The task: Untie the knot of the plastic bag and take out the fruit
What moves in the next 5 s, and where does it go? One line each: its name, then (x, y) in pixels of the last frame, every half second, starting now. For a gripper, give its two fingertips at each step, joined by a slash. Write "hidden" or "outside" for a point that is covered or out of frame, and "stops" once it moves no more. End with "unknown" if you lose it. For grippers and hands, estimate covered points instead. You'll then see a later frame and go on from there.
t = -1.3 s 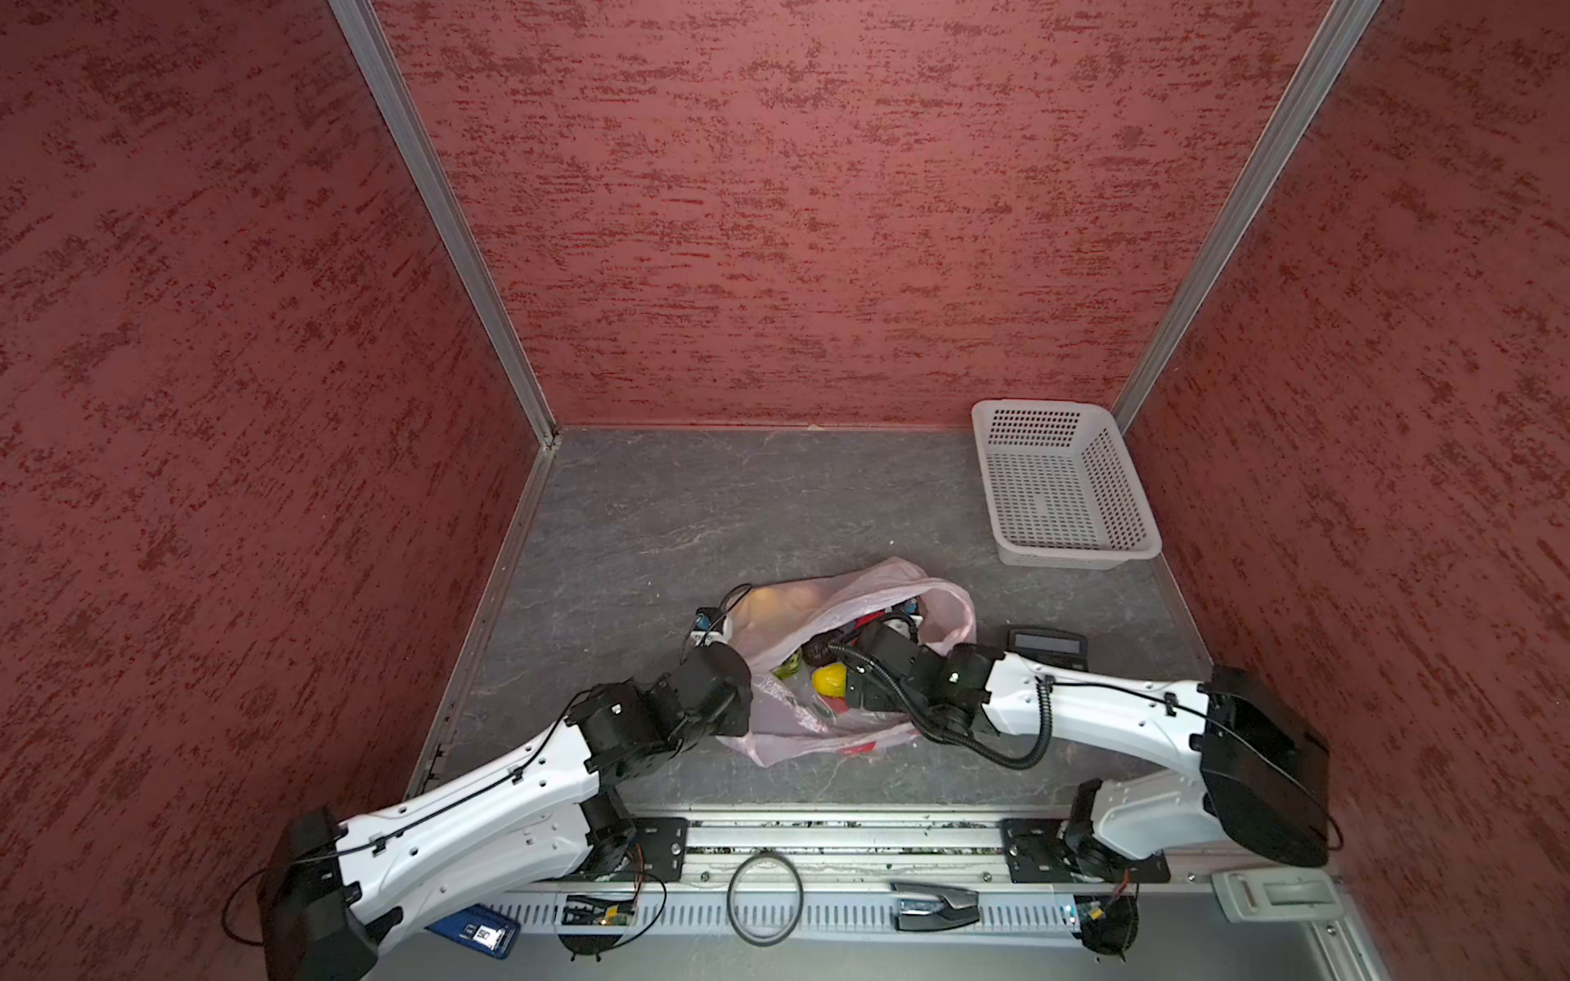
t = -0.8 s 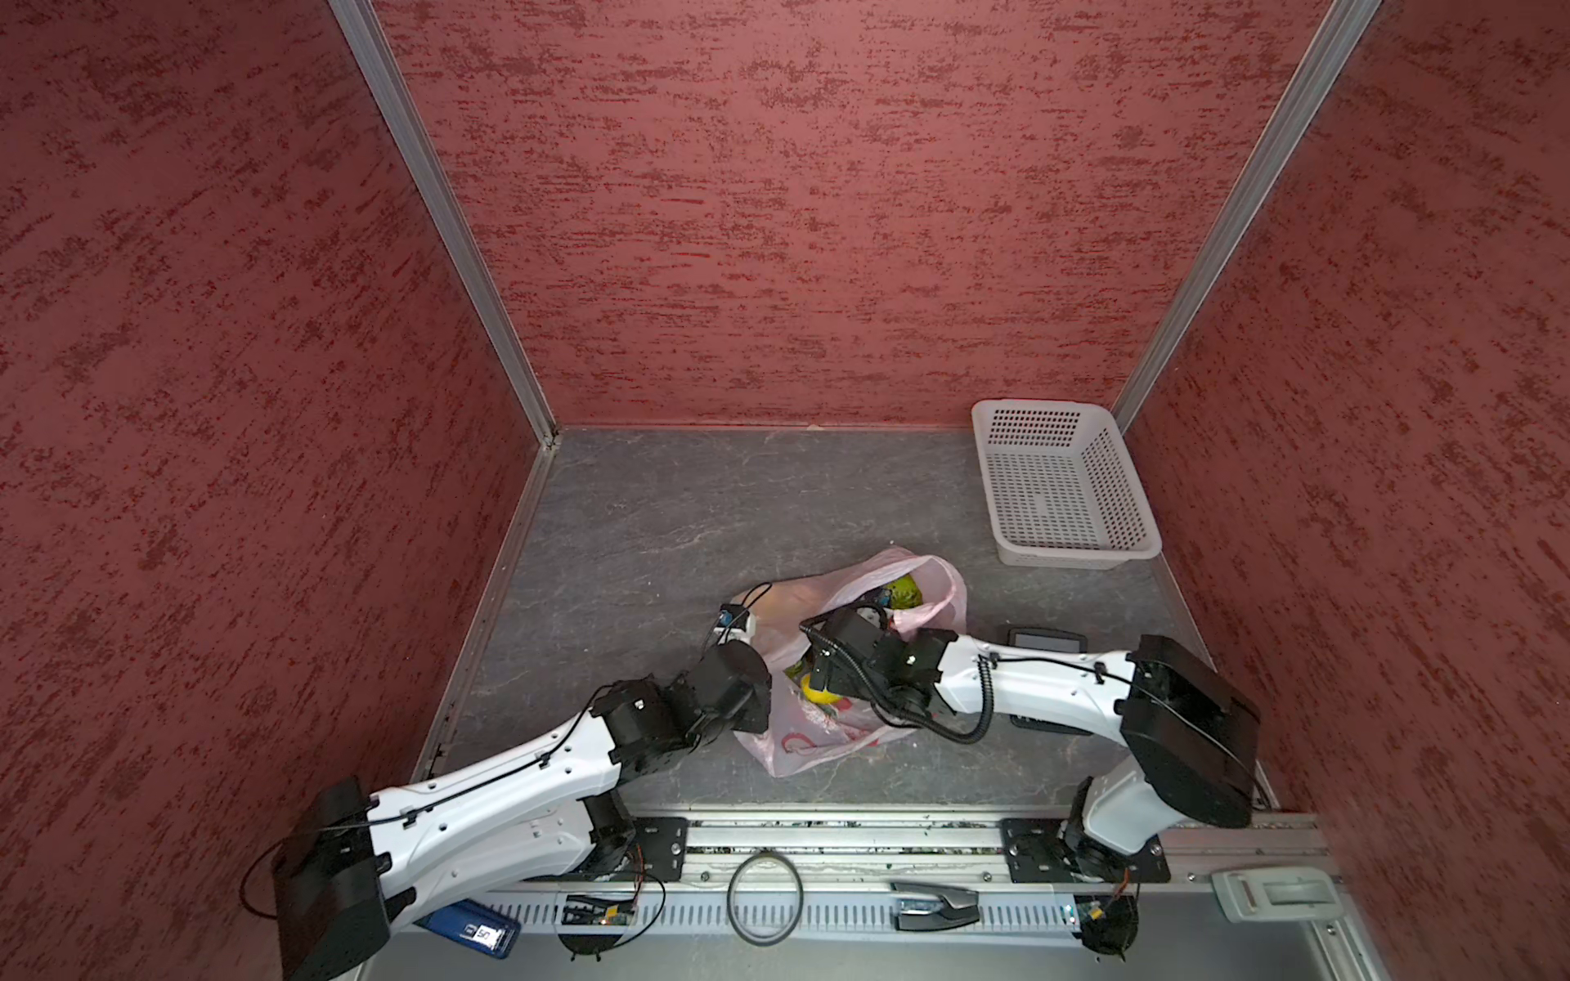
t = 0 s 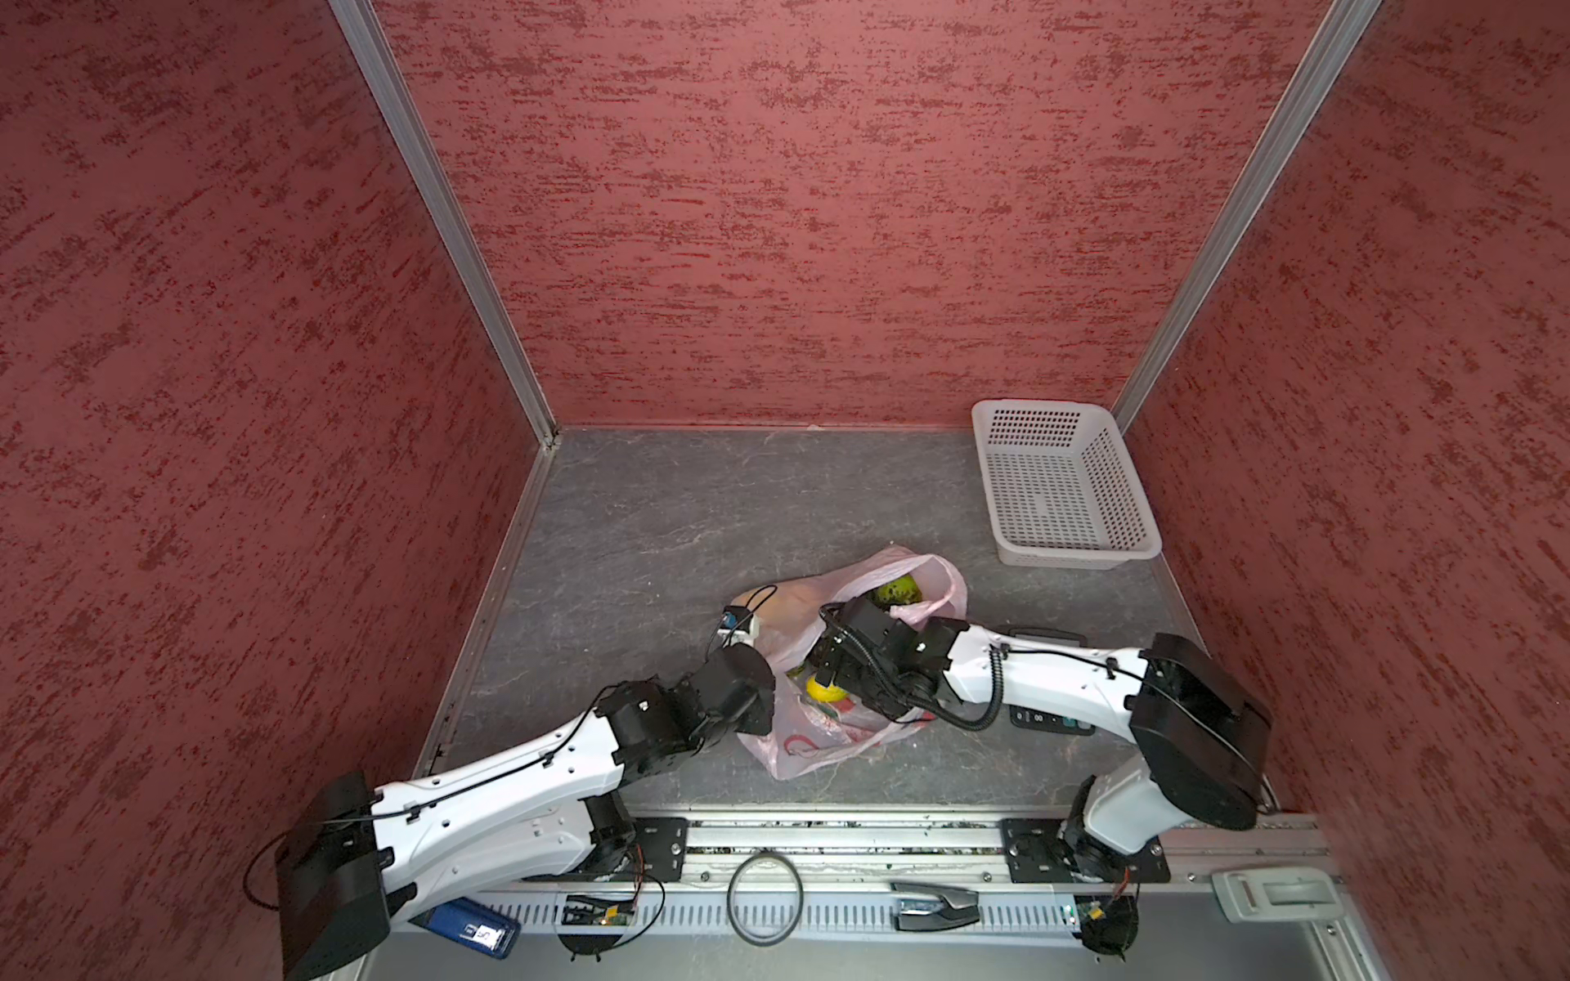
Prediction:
yellow-green mango: (834, 682) (841, 677) (848, 673) (854, 660) (856, 611) (857, 562) (889, 506) (1019, 449) (1047, 487) (1026, 495) (1015, 486)
robot's right gripper: (821, 674)/(876, 700) (828, 670)/(870, 695) (833, 672)/(859, 685) (836, 660)/(860, 672) (807, 653)/(831, 660) (800, 628)/(825, 633) (855, 510)/(876, 520) (1003, 447)/(1022, 463) (1032, 480)/(1050, 497) (1021, 492)/(1052, 519) (1014, 472)/(1060, 503)

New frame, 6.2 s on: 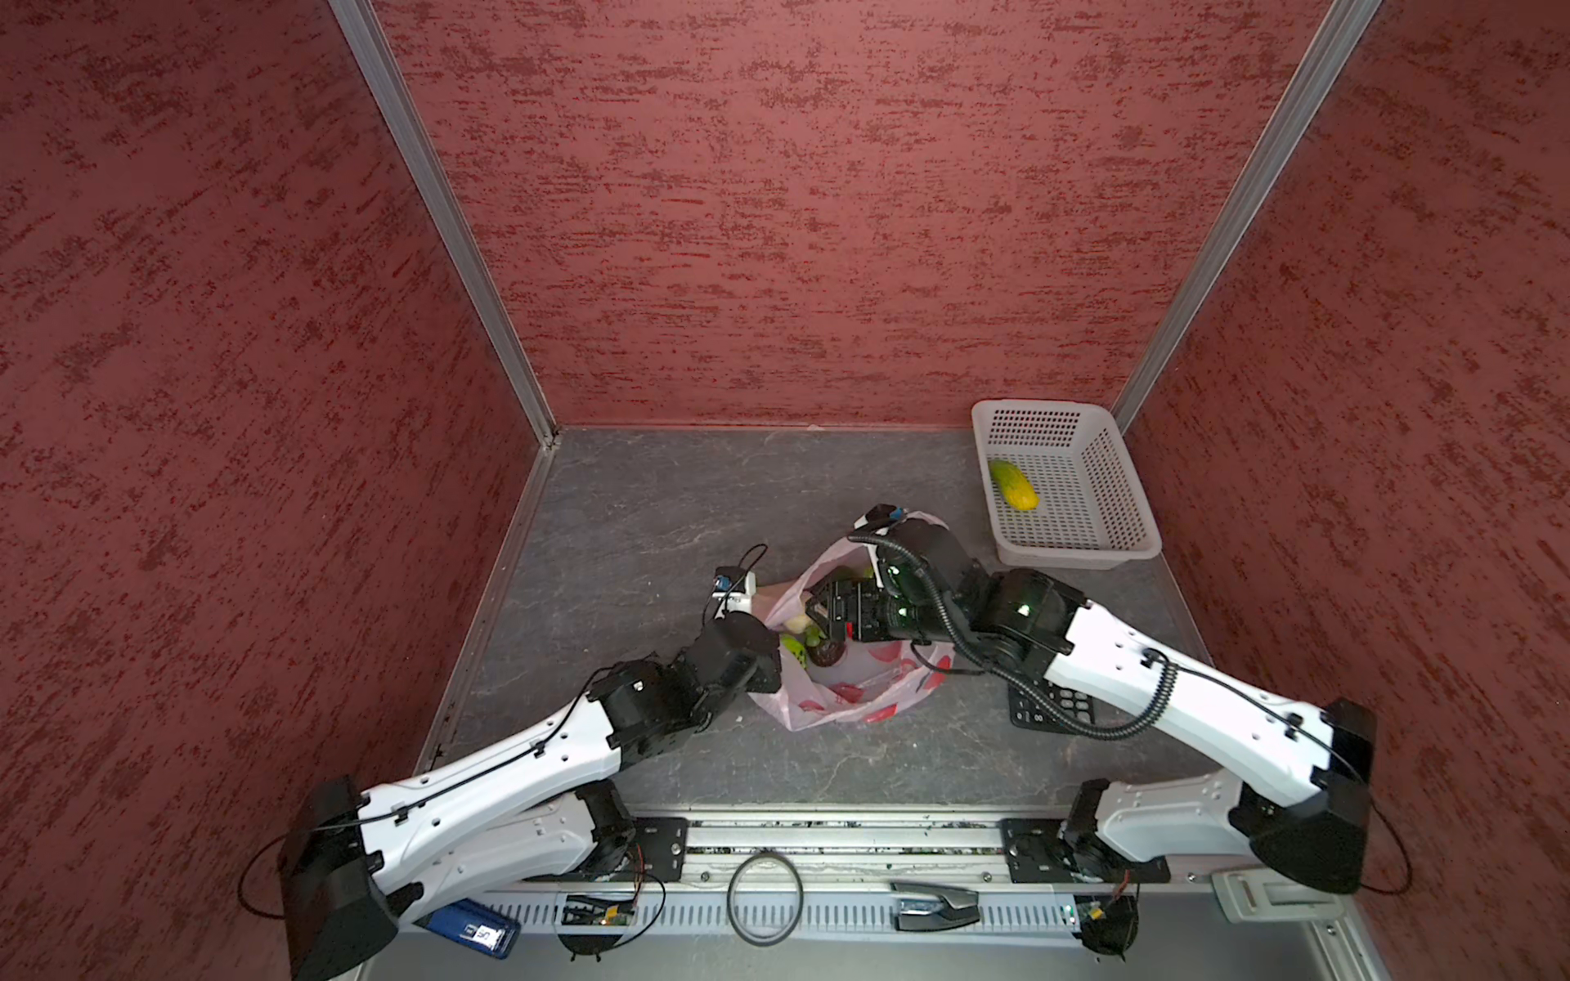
dark purple mangosteen: (824, 640) (824, 640) hidden (822, 643) hidden hidden hidden hidden (829, 598) (873, 503) (1012, 476)
robot's left gripper: (770, 635)/(771, 635) (766, 629)/(767, 629) (769, 629)/(770, 629) (769, 670)/(770, 670) (770, 667)/(770, 667) (770, 664)/(771, 664) (769, 662)/(770, 662) stops
robot's right gripper: (807, 609)/(859, 606) (811, 657)/(858, 644) (819, 700)/(864, 689) (811, 667)/(864, 668) (810, 639)/(856, 647) (801, 638)/(841, 644) (804, 637)/(836, 642) (798, 653)/(831, 653) (793, 614)/(828, 614) (860, 487)/(892, 496) (1005, 465)/(1032, 483)

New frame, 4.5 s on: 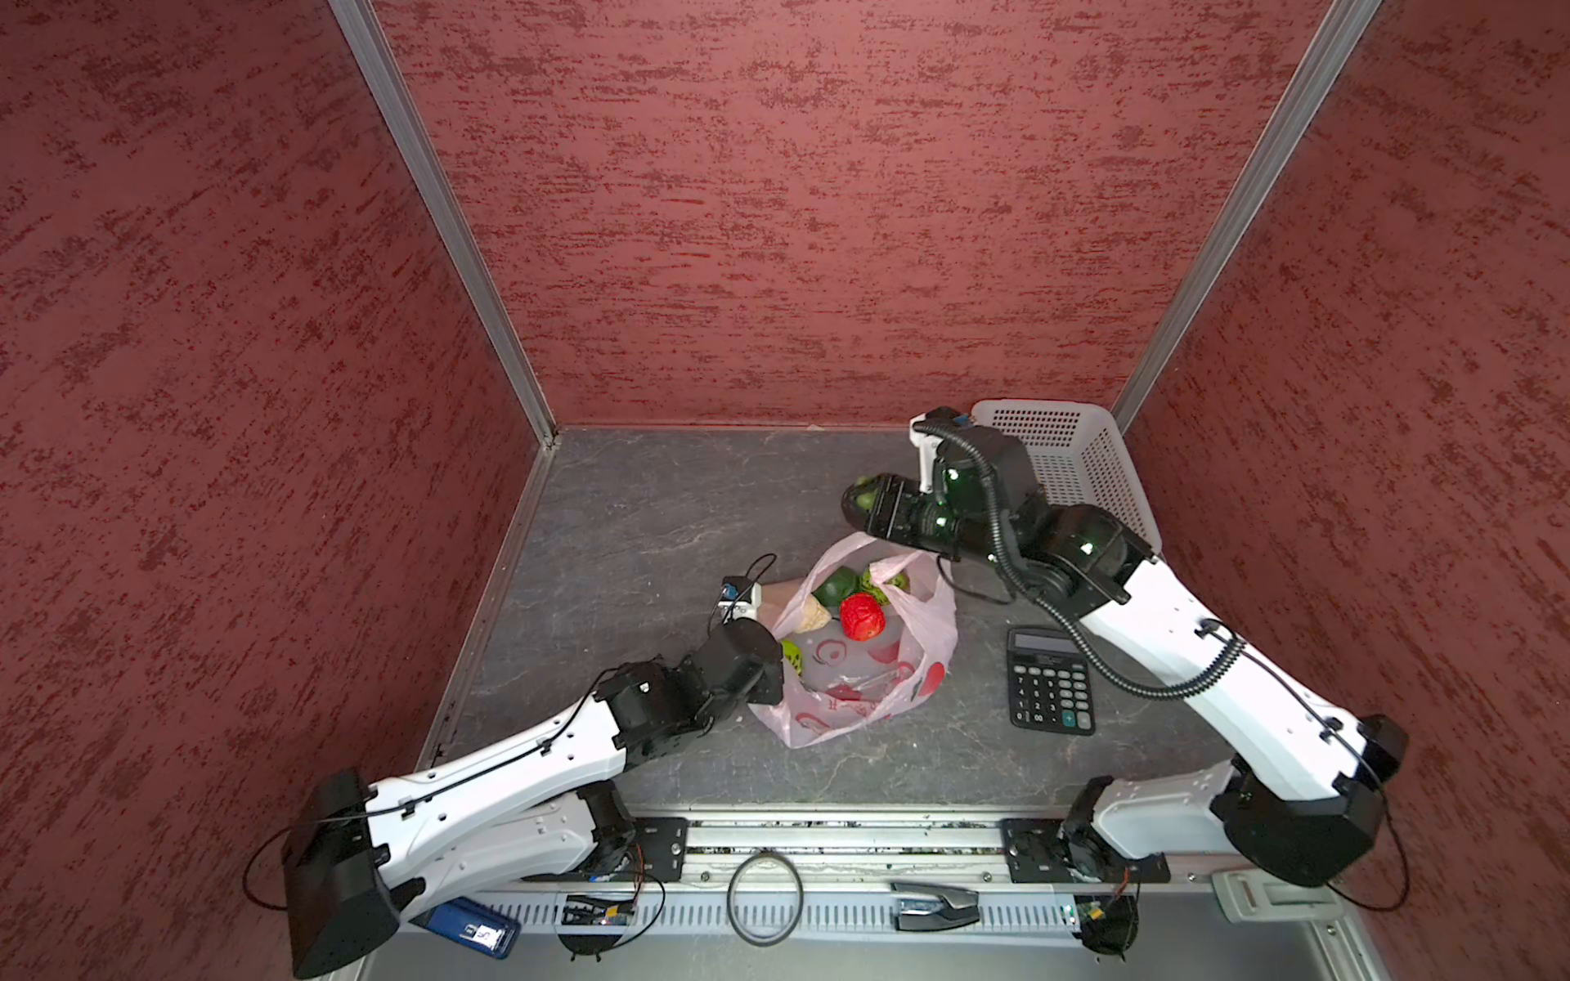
dark purple mangosteen: (863, 505) (1011, 473) (1030, 508) (1013, 510) stops
robot's right gripper: (849, 495)/(882, 503) (1000, 463)/(1028, 481) (1017, 498)/(1042, 515) (1014, 492)/(1048, 515) (982, 481)/(1021, 500) (879, 529)/(922, 536) (807, 622)/(855, 614) (811, 670)/(855, 655) (838, 624)/(882, 621) (842, 597)/(890, 602) (844, 607)/(882, 612)

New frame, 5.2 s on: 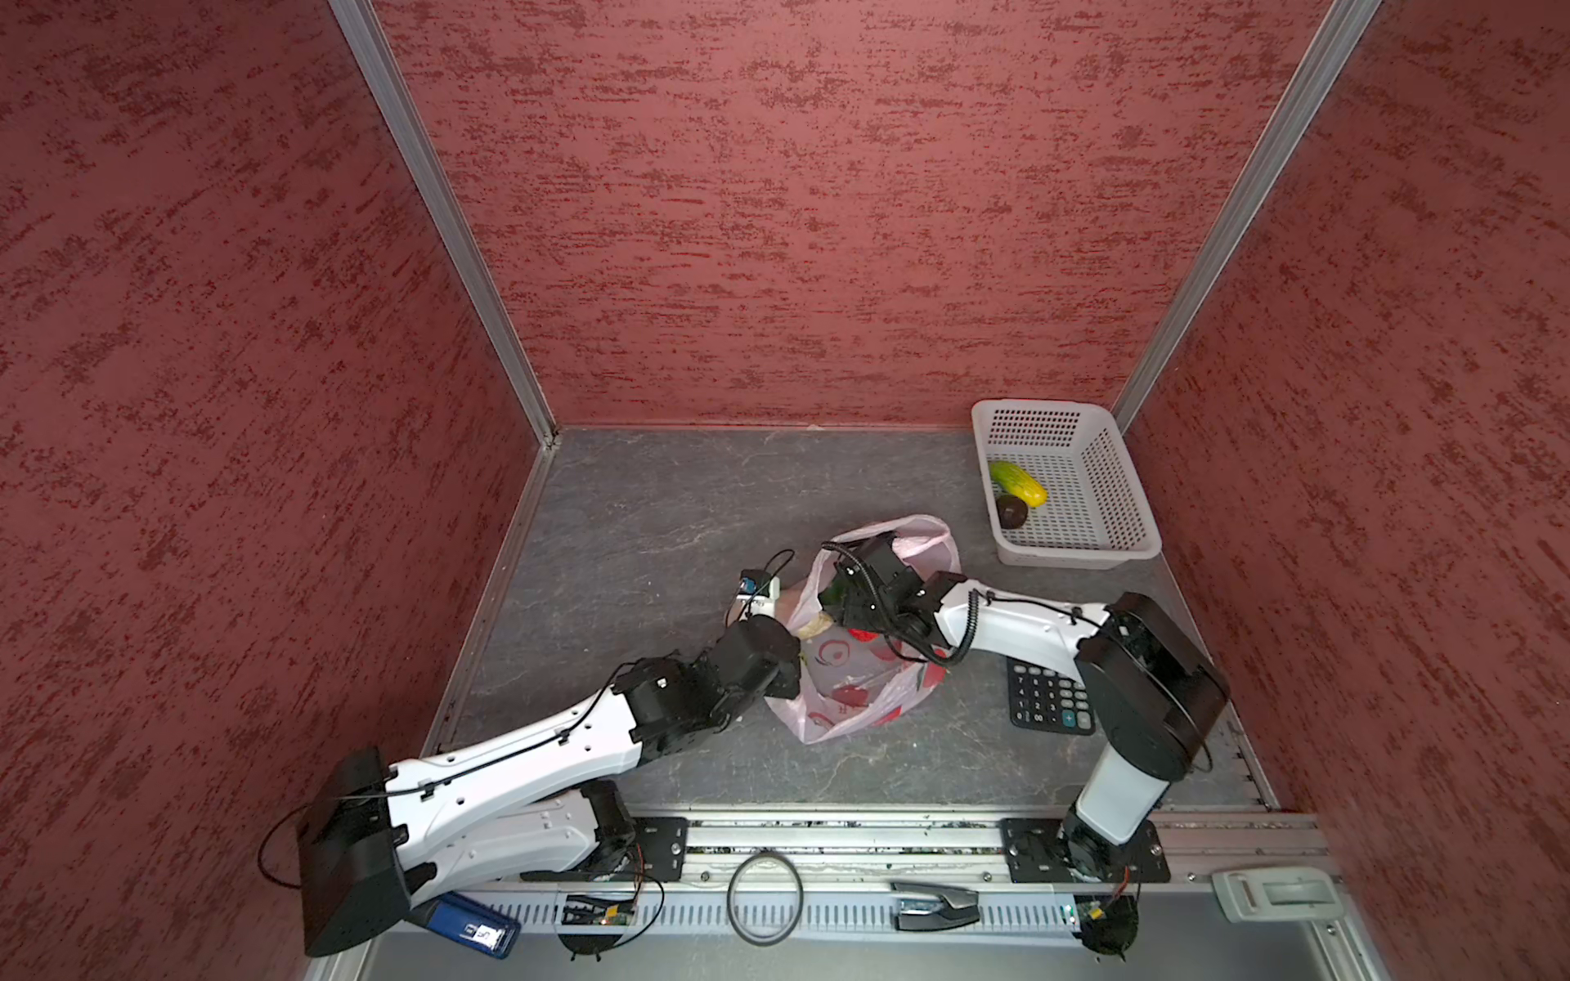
red round fruit: (861, 620) (842, 631) (846, 600) (903, 523) (1019, 482) (1054, 496) (1049, 522) stops
robot's right gripper: (840, 605)/(878, 610) (812, 623)/(851, 625) (815, 593)/(855, 597) (903, 465)/(939, 481) (1025, 443)/(1058, 466) (1046, 475)/(1079, 495) (1039, 495)/(1077, 515) (1038, 495)/(1082, 518) (1006, 471)/(1054, 492) (864, 537)/(913, 542) (816, 628)/(865, 624)

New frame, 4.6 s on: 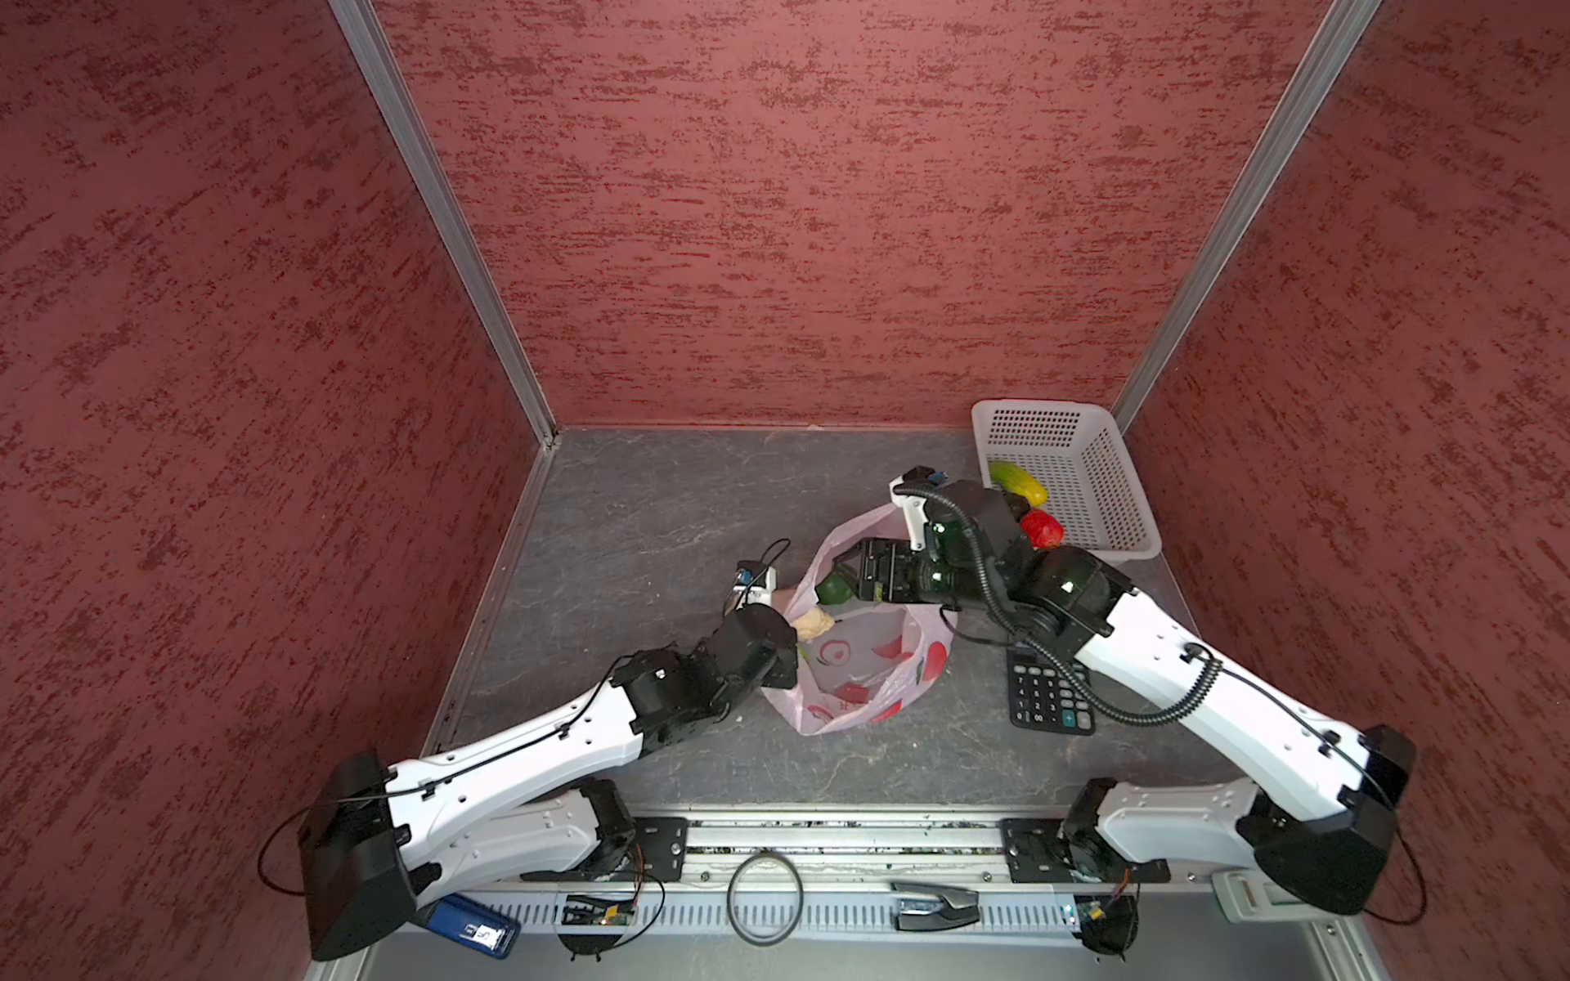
green spotted round fruit: hidden hidden (792, 652) (791, 658) (790, 662) hidden hidden (815, 655) (827, 643) (856, 552) (1002, 493)
robot's left gripper: (786, 633)/(787, 633) (783, 631)/(784, 631) (781, 632)/(782, 632) (770, 653)/(771, 653) (767, 658)/(769, 658) (761, 660)/(762, 660) (762, 662)/(763, 662) (762, 661)/(763, 661) (765, 654)/(766, 654) stops
robot's right gripper: (836, 563)/(886, 564) (811, 640)/(860, 633) (806, 682)/(853, 674) (797, 650)/(846, 657) (773, 642)/(821, 654) (755, 653)/(801, 665) (771, 653)/(811, 664) (790, 636)/(832, 647) (808, 631)/(852, 640) (838, 536)/(881, 550) (997, 450)/(1037, 476)

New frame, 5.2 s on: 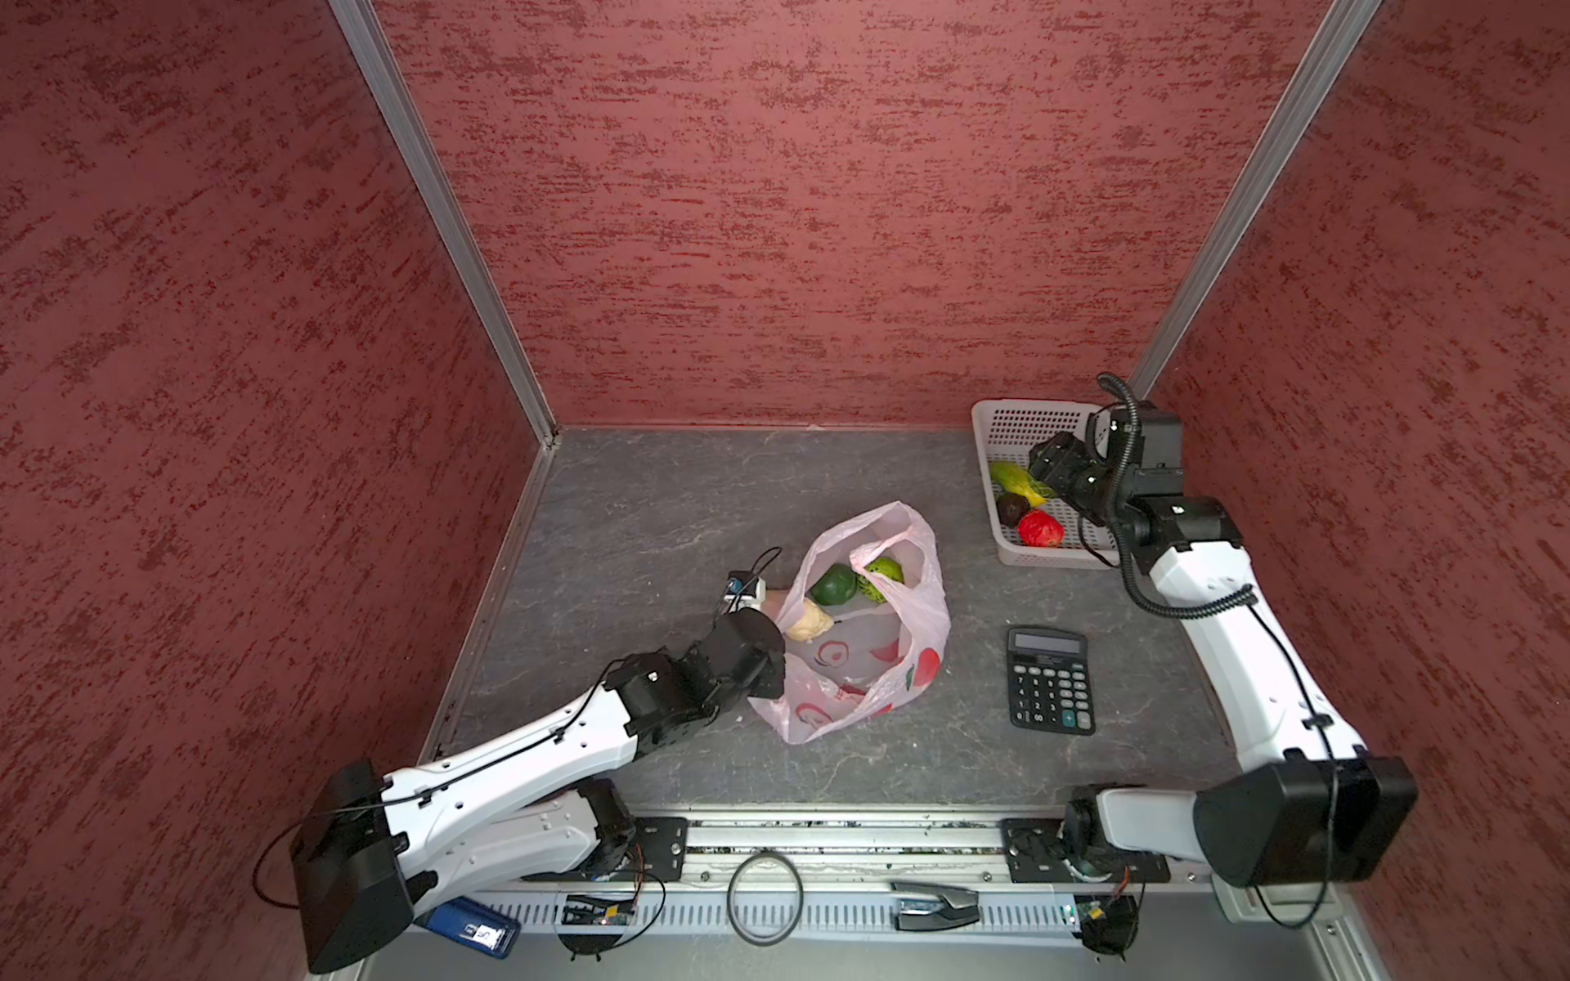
green spotted round fruit: (1050, 473) (1065, 500) (1072, 513) (1076, 513) hidden (1072, 510) stops
robot's right gripper: (1034, 451)/(1073, 479) (1060, 479)/(1095, 506) (1067, 486)/(1107, 515) (1069, 478)/(1114, 509) (995, 476)/(1045, 499) (858, 569)/(911, 577) (809, 626)/(864, 625) (801, 678)/(855, 669) (801, 642)/(854, 648) (789, 610)/(836, 631) (788, 596)/(828, 623)

